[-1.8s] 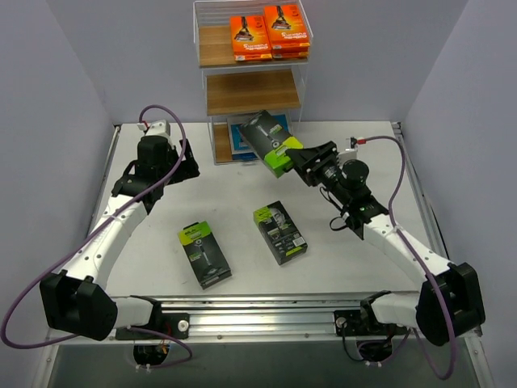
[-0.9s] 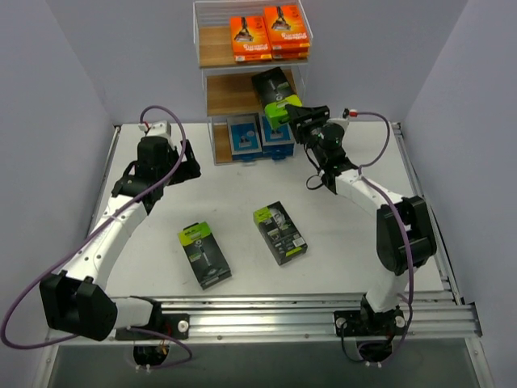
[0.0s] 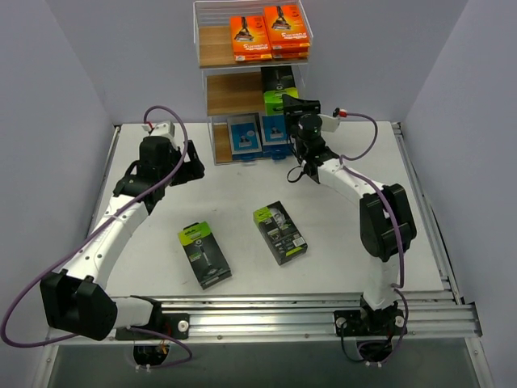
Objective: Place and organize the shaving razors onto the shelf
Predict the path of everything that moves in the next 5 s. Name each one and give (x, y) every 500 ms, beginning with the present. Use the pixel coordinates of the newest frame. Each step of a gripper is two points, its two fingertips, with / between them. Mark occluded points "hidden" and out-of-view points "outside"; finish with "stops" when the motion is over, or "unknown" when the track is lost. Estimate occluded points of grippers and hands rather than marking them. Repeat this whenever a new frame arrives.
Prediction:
robot's left gripper: (177, 173)/(203, 167) (180, 174)/(206, 169) (181, 175)/(206, 169) (183, 176)/(208, 170) (184, 176)/(209, 171) (185, 177)/(210, 171) (187, 178)/(211, 173) stops
robot's right gripper: (285, 96)/(286, 108) (285, 91)/(286, 103) (285, 85)/(286, 103) (285, 87)/(287, 109) (287, 92)/(290, 114) (285, 93)/(288, 115) (282, 93)/(285, 115) (285, 91)/(286, 113) (285, 88)/(286, 109) (288, 91)/(290, 115) (311, 97)/(314, 123)

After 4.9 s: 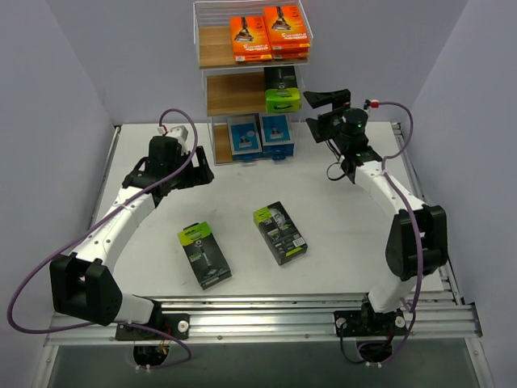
black and green razor box: (204, 255) (204, 255) (204, 255) (206, 253) (210, 249) (212, 247) (212, 247) (212, 247) (212, 247) (213, 245) (215, 239)
black and green razor box: (280, 232) (280, 232) (280, 232) (280, 232) (280, 232) (280, 232) (281, 230) (287, 211) (287, 205) stops
robot's left gripper: (188, 180)/(213, 176) (180, 179)/(206, 175) (169, 194)/(196, 188) (166, 227)/(190, 214) (184, 235)/(205, 222) (223, 205)/(245, 197) (175, 197)/(200, 185) (174, 241)/(197, 226) (180, 256)/(202, 241) (186, 260)/(206, 247) (186, 239)/(207, 228)
robot's right gripper: (306, 94)/(309, 119) (295, 164)/(309, 180) (236, 238)/(257, 234) (217, 260)/(236, 255) (208, 268)/(225, 264) (204, 267)/(218, 263) (230, 260)/(245, 259) (260, 222)/(279, 229) (236, 218)/(252, 222) (227, 229)/(239, 231) (237, 233)/(244, 235)

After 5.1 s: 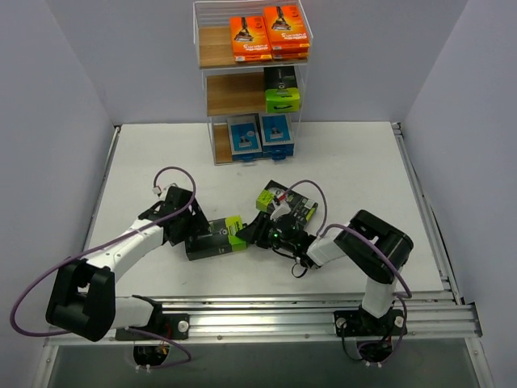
black and green razor box: (216, 238) (211, 240) (212, 240) (214, 240) (215, 240) (215, 240) (216, 240) (218, 237) (225, 237) (237, 242) (238, 242)
robot's left gripper: (185, 238)/(206, 226) (183, 234)/(204, 223) (184, 234)/(205, 223) (186, 234)/(207, 223) (187, 234)/(208, 223) (187, 234)/(208, 223) (187, 234)/(208, 223) (189, 235)/(210, 223) (192, 232)/(212, 221) (206, 237)/(225, 225) (204, 239)/(224, 228)
robot's right gripper: (236, 235)/(243, 237) (234, 243)/(239, 244) (235, 244)/(241, 245) (241, 241)/(246, 243) (244, 240)/(246, 242) (244, 241)/(246, 243) (245, 240)/(246, 241) (246, 233)/(248, 234) (241, 223)/(244, 223) (222, 208)/(224, 208) (253, 226)/(257, 226)

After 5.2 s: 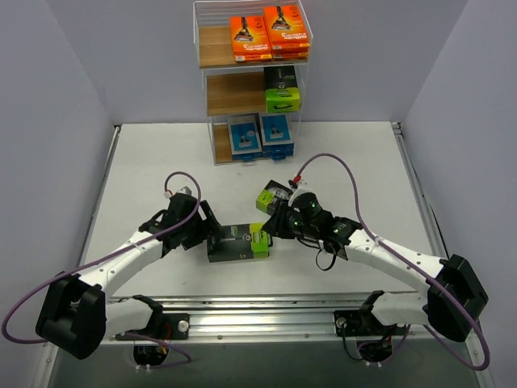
black and green razor box: (238, 242) (238, 242) (238, 242) (238, 242) (238, 242) (244, 234) (260, 232) (274, 233) (286, 235) (286, 235) (282, 236)
robot's left gripper: (202, 240)/(222, 229) (201, 240)/(222, 230) (201, 241)/(222, 231) (201, 241)/(222, 231) (201, 241)/(222, 231) (195, 239)/(218, 228) (185, 201)/(211, 192) (180, 185)/(207, 181) (176, 192)/(203, 189) stops
robot's right gripper: (263, 228)/(268, 228) (269, 232)/(274, 233) (270, 237)/(275, 238) (269, 239)/(274, 240) (268, 239)/(270, 239) (270, 223)/(272, 223) (278, 219)/(280, 219) (283, 215)/(285, 215) (290, 218)/(292, 218) (292, 217)/(300, 216) (282, 217)/(312, 212)

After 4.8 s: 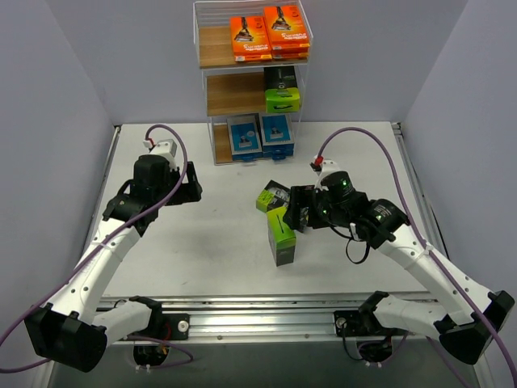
black and green razor box: (281, 236) (283, 236) (283, 237) (283, 237) (281, 237) (274, 232) (258, 185) (245, 140) (247, 118) (245, 104) (242, 96)
robot's left gripper: (174, 191)/(201, 188) (175, 191)/(202, 189) (175, 191)/(202, 189) (175, 191)/(202, 189) (174, 190)/(201, 188) (173, 191)/(200, 188) (170, 192)/(197, 189) (161, 193)/(191, 188) (162, 195)/(192, 189) (165, 196)/(195, 191) (166, 196)/(196, 192)
robot's right gripper: (284, 219)/(312, 215) (273, 219)/(305, 211) (270, 225)/(301, 216) (270, 232)/(294, 224) (275, 230)/(286, 226) (269, 224)/(280, 221) (267, 173)/(278, 177) (250, 140)/(258, 146) (251, 128)/(259, 134) (248, 115)/(257, 122) (242, 107)/(250, 114)

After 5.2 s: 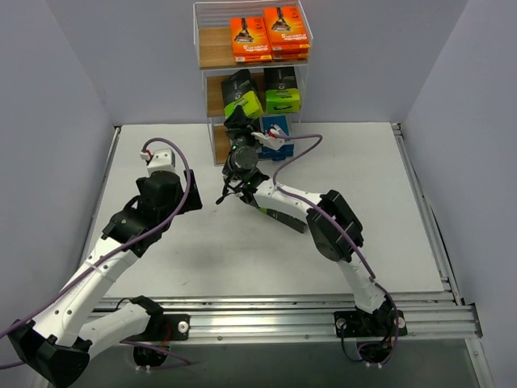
black and green razor box: (242, 95) (242, 93) (241, 92) (239, 90) (237, 92) (234, 96) (233, 98) (232, 97) stops
robot's right gripper: (241, 106)/(248, 113) (242, 102)/(250, 112) (235, 102)/(247, 114) (236, 101)/(244, 111) (239, 102)/(244, 112) (234, 108)/(239, 118) (236, 106)/(240, 115) (223, 101)/(232, 115) (224, 100)/(236, 118) (225, 98)/(236, 115) (218, 99)/(232, 118)

